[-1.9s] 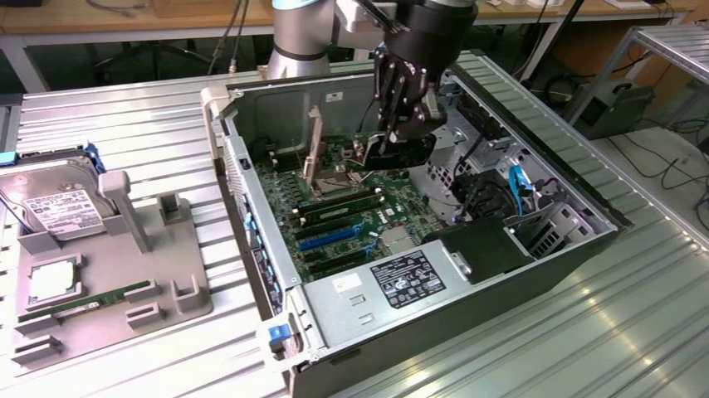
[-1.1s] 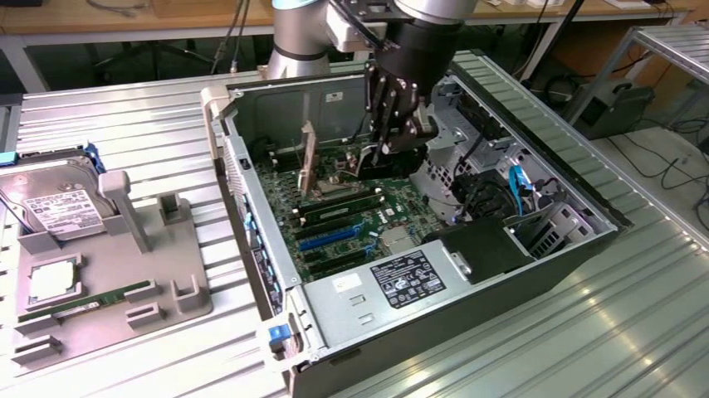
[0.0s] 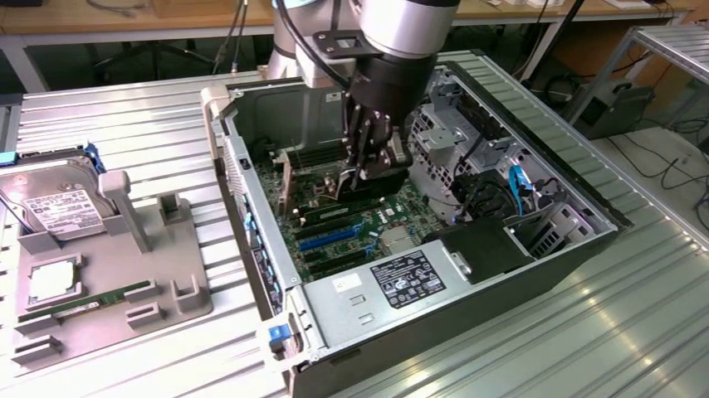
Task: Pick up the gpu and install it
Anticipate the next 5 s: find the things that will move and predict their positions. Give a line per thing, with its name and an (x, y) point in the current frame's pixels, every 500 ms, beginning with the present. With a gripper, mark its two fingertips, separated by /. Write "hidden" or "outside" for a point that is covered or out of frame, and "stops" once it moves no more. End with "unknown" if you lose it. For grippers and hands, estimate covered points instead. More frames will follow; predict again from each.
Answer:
graphics card: (346, 190) (343, 195) (341, 198) (337, 204) (335, 209) (333, 213) (331, 218) (329, 222) (328, 224) stops
gripper: (409, 176)/(413, 185) (407, 180)/(412, 189) (406, 184)/(410, 193) (402, 189)/(406, 198) (399, 194)/(403, 203) (397, 200)/(401, 209) (393, 204)/(398, 213) (392, 207)/(396, 216) (389, 211)/(393, 220) stops

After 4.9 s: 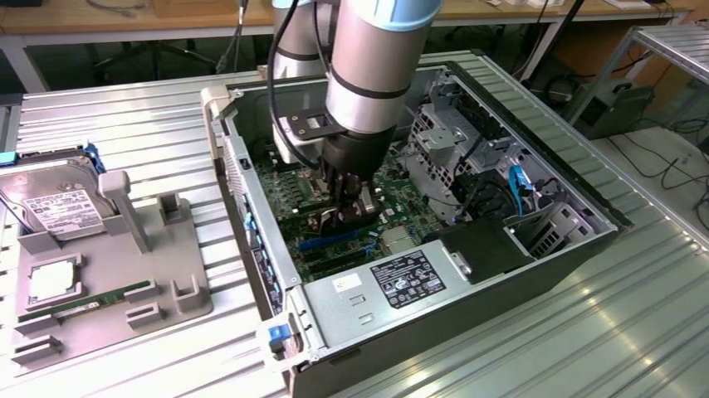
gripper: (388, 212)/(392, 221) (385, 213)/(388, 222) (383, 215)/(387, 224) (383, 216)/(386, 225) (382, 218)/(386, 227) (382, 218)/(386, 228) (383, 210)/(389, 223) (386, 200)/(391, 213) (389, 205)/(389, 206) stops

